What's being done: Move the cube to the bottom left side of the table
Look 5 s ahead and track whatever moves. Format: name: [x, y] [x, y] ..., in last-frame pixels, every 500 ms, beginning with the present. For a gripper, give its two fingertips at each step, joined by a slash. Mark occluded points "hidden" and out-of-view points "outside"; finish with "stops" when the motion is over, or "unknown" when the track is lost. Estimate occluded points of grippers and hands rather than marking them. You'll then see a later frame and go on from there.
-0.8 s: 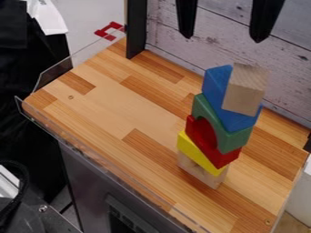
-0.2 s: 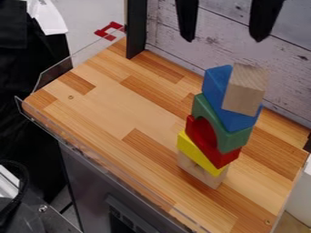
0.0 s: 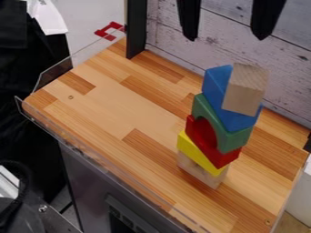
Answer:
wooden cube: [245, 89] [245, 89] [245, 89] [245, 89] [245, 89] [245, 89] [245, 89] [243, 87] [241, 84] hidden [141, 18]
black robot gripper: [192, 40]/[260, 40] [212, 46]/[289, 51] [218, 61]/[300, 71] [199, 70]/[278, 80] [212, 77]/[291, 89] [206, 91]/[282, 105] [198, 98]/[272, 112] [204, 100]/[267, 112] [216, 101]/[261, 109] outside [124, 29]/[160, 25]

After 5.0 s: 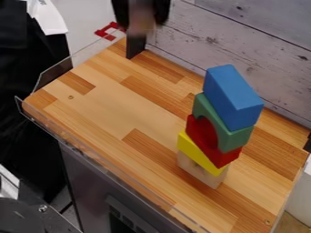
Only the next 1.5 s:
wooden cube: [141, 18] [132, 71] [128, 95] [124, 120]
black robot gripper: [124, 29]/[160, 25] [119, 87]/[149, 84] [113, 107]/[147, 100] [108, 127]/[146, 117]

